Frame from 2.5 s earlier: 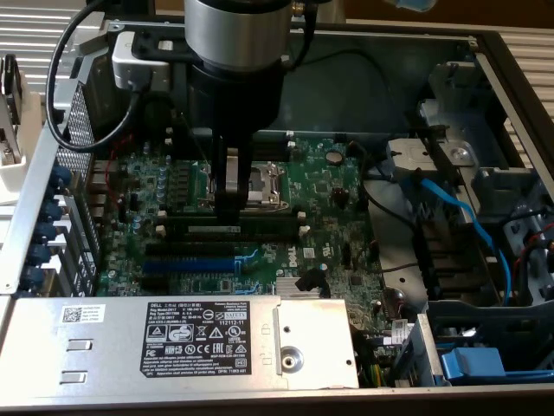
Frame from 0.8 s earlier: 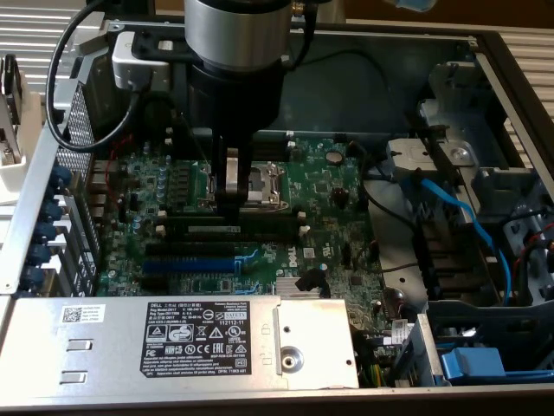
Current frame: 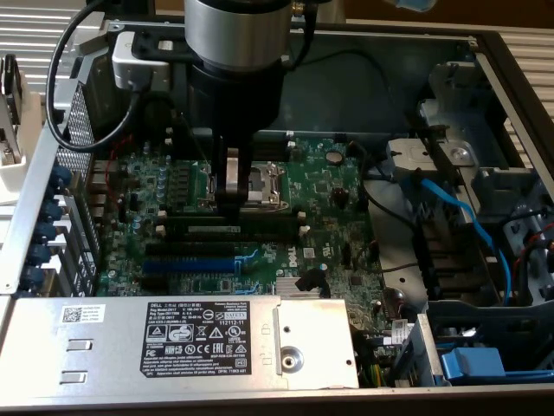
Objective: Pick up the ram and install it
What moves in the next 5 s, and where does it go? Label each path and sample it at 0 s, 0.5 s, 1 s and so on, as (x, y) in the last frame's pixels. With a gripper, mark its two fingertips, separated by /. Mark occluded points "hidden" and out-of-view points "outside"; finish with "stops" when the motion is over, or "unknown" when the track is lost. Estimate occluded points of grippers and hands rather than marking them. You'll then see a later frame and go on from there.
gripper: (228, 214)/(228, 214) (234, 214)/(234, 214) (234, 214)/(234, 214) (235, 214)/(235, 214) (237, 214)/(237, 214) stops

